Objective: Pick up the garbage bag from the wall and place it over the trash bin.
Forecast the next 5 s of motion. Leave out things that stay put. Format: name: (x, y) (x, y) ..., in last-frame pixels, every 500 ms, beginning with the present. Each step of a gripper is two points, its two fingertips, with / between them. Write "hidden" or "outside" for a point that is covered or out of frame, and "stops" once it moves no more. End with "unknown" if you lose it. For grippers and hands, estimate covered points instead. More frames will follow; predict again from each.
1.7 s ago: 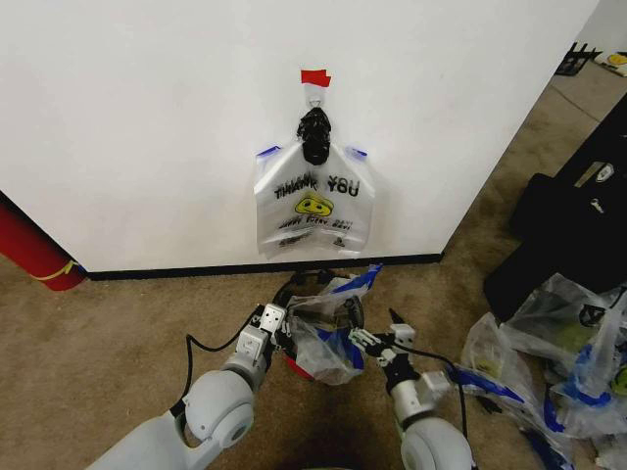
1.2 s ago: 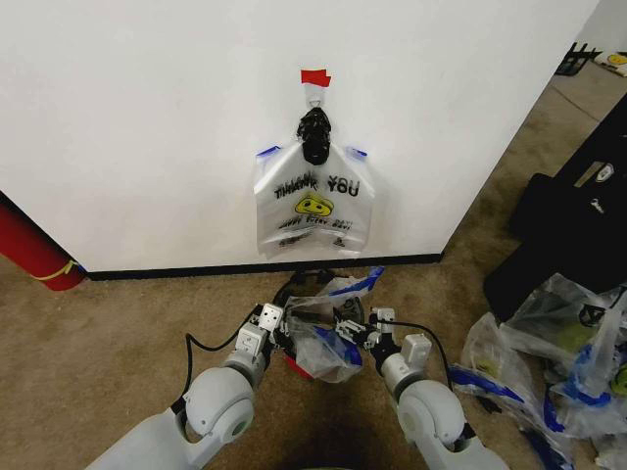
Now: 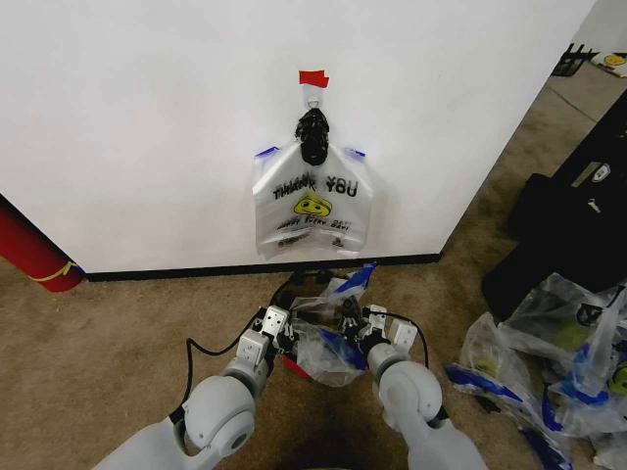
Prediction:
clear smiley bag with blue handles: (327, 327) (338, 340) (359, 338) (368, 332) (367, 328) (369, 326) (370, 325) (369, 326) (365, 333) (370, 335) (355, 339)
red trash bin with black rim: (315, 321) (323, 334) (347, 328) (370, 321) (378, 319) (376, 315) (376, 311) (376, 309) (369, 316) stops
robot's left gripper: (290, 310)/(290, 310) (297, 319)/(297, 319) (304, 324)/(305, 324) (289, 318)/(289, 318) (296, 296)/(306, 302) (318, 292)/(336, 323) (324, 290)/(338, 330) (331, 298)/(341, 335) (356, 310)/(366, 339) (365, 325)/(368, 331) (340, 290)/(341, 290)
robot's right gripper: (349, 319)/(341, 317) (357, 335)/(356, 335) (380, 316)/(380, 316) (420, 317)/(420, 317) (419, 310)/(419, 310) (418, 299)/(418, 299) (429, 292)/(429, 292) (422, 292)/(422, 292) (415, 300)/(415, 300) stops

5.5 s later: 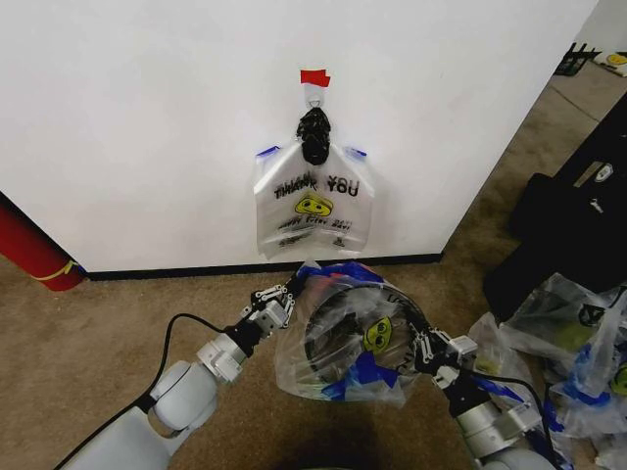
clear smiley bag with blue handles: (349, 336) (356, 325) (363, 315) (370, 305) (367, 306) (368, 308) (376, 309) (378, 312) (380, 300) (388, 298) (383, 299)
red trash bin with black rim: (364, 326) (371, 316) (377, 306) (383, 297) (379, 292) (381, 294) (387, 303) (387, 309) (394, 296) (402, 291) (395, 294)
robot's left gripper: (304, 273)/(305, 273) (302, 278)/(304, 280) (275, 252)/(297, 269) (333, 309)/(362, 351) (344, 332)/(356, 352) (358, 369)/(358, 369) (343, 375)/(343, 375) (315, 359)/(315, 359) (318, 345)/(321, 357) (294, 302)/(306, 334) (285, 255)/(315, 271)
robot's right gripper: (407, 310)/(407, 310) (415, 304)/(415, 304) (423, 304)/(422, 304) (427, 289)/(427, 289) (423, 285)/(423, 285) (427, 285)/(427, 285) (430, 299)/(430, 299) (433, 306)/(433, 306) (436, 296)/(436, 296) (446, 296)/(446, 296) (438, 293)/(438, 293)

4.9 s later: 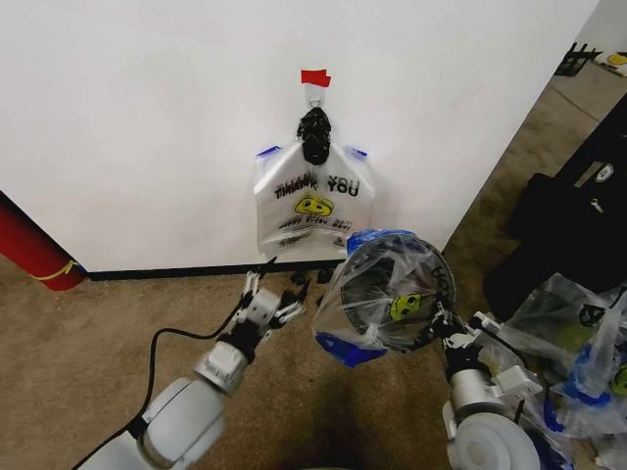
clear smiley bag with blue handles: (385, 299) (374, 303) (360, 304) (351, 302) (345, 300) (338, 303) (330, 305) (329, 307) (334, 307) (341, 307) (333, 307)
red trash bin with black rim: (398, 293) (382, 297) (366, 299) (355, 300) (349, 300) (342, 303) (334, 307) (333, 308) (339, 306) (344, 303) (336, 298)
robot's left gripper: (275, 261)/(305, 282) (326, 262)/(337, 264) (338, 289)/(338, 289) (342, 300)/(342, 300) (337, 293)/(337, 293) (335, 280)/(336, 280) (332, 270)/(332, 270) (325, 268)/(326, 268) (340, 290)/(340, 290) (336, 303)/(337, 303) (349, 315)/(349, 315)
robot's right gripper: (440, 295)/(440, 295) (424, 290)/(424, 290) (403, 283)/(403, 283) (396, 281)/(396, 281) (391, 283)/(391, 283) (385, 288)/(385, 288) (376, 293)/(376, 293) (377, 293)/(377, 293) (381, 293)/(381, 293) (388, 292)/(387, 292) (380, 290)/(380, 290)

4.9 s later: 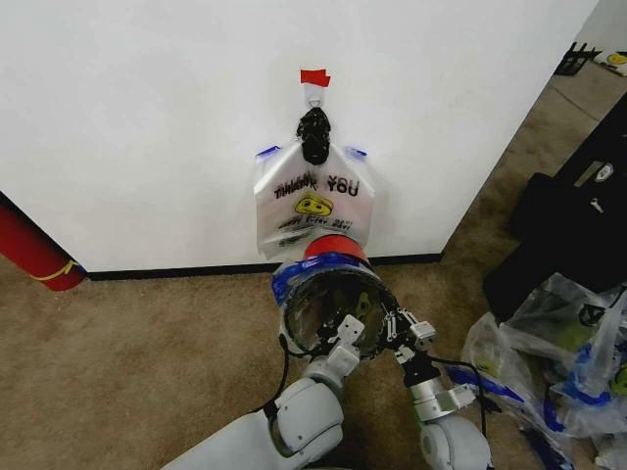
clear smiley bag with blue handles: (335, 307) (326, 305) (331, 305) (336, 304) (369, 304) (381, 318) (382, 327) (379, 330) (375, 332) (384, 317) (396, 305)
red trash bin with black rim: (338, 299) (330, 295) (335, 295) (340, 296) (368, 299) (381, 305) (381, 310) (378, 313) (377, 314) (389, 307) (402, 300)
robot's left gripper: (347, 316)/(348, 316) (339, 303)/(339, 303) (345, 289)/(345, 289) (349, 289)/(349, 289) (361, 296)/(367, 300) (329, 251)/(361, 266) (325, 266)/(364, 280) (331, 266)/(348, 272) (328, 266)/(328, 266) (323, 253)/(339, 259) (310, 292)/(345, 308)
robot's right gripper: (382, 290)/(382, 290) (377, 287)/(377, 287) (373, 290)/(373, 290) (382, 289)/(382, 289) (406, 295)/(406, 295) (420, 304)/(420, 304) (421, 308)/(421, 308) (418, 310)/(418, 310) (414, 313)/(414, 313) (422, 309)/(422, 309) (448, 302)/(448, 302)

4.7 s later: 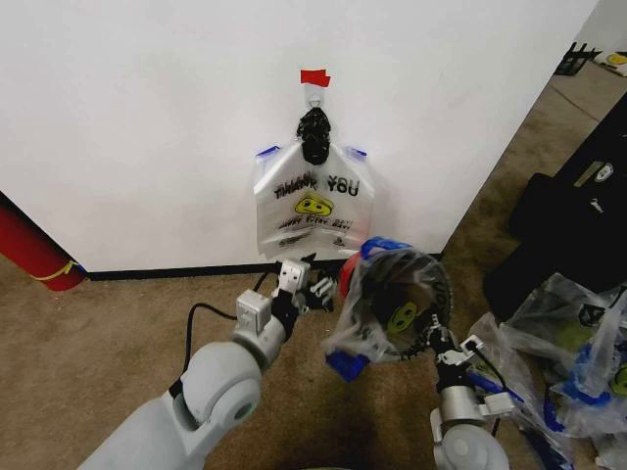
clear smiley bag with blue handles: (392, 307) (399, 303) (407, 299) (412, 296) (408, 294) (392, 302) (389, 291) (391, 282) (398, 279) (397, 278) (394, 291)
red trash bin with black rim: (398, 303) (405, 299) (412, 295) (417, 292) (415, 292) (399, 303) (393, 295) (400, 283) (409, 281) (406, 283) (403, 293)
robot's left gripper: (314, 258)/(339, 267) (317, 299)/(357, 316) (319, 290)/(361, 307) (327, 308)/(352, 319) (334, 312)/(336, 313) (330, 304)/(330, 304) (333, 283)/(336, 284) (304, 283)/(329, 293) (308, 315)/(350, 327) (299, 314)/(337, 324) (288, 310)/(324, 320)
robot's right gripper: (435, 306)/(435, 306) (450, 303)/(450, 303) (453, 303)/(453, 303) (453, 303)/(453, 303) (452, 302)/(452, 302) (439, 310)/(439, 309) (431, 306)/(431, 306) (440, 298)/(440, 298) (449, 297)/(449, 297) (448, 300)/(448, 300) (444, 314)/(444, 314)

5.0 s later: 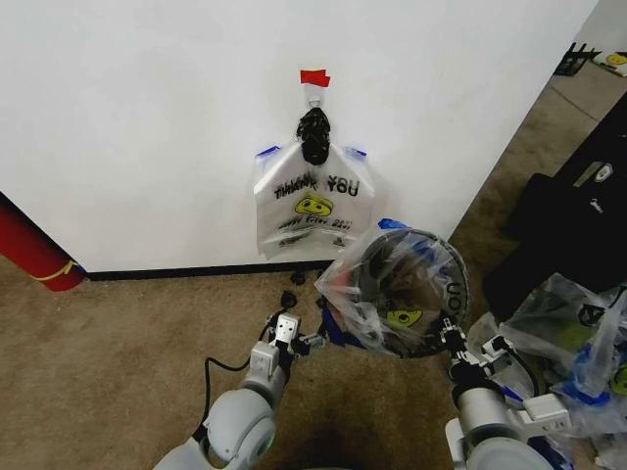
clear smiley bag with blue handles: (394, 291) (387, 291) (368, 314) (357, 329) (355, 330) (361, 320) (374, 304) (372, 301) (366, 302) (359, 305) (355, 306)
red trash bin with black rim: (403, 293) (396, 296) (375, 316) (363, 329) (361, 329) (369, 318) (383, 303) (381, 302) (375, 303) (369, 307) (363, 311)
robot's left gripper: (288, 310)/(324, 320) (269, 306)/(304, 321) (262, 242)/(300, 257) (311, 229)/(340, 256) (300, 223)/(325, 249) (305, 202)/(341, 228) (323, 272)/(365, 290) (345, 298)/(361, 304) (369, 311)/(369, 311) (354, 280)/(354, 280) (347, 273)/(347, 273)
robot's right gripper: (444, 314)/(444, 314) (447, 299)/(447, 299) (417, 317)/(417, 317) (406, 314)/(406, 314) (404, 312)/(404, 312) (402, 310)/(402, 310) (423, 297)/(423, 297) (422, 298)/(421, 298) (413, 299)/(413, 299) (408, 300)/(408, 300) (405, 302)/(405, 302)

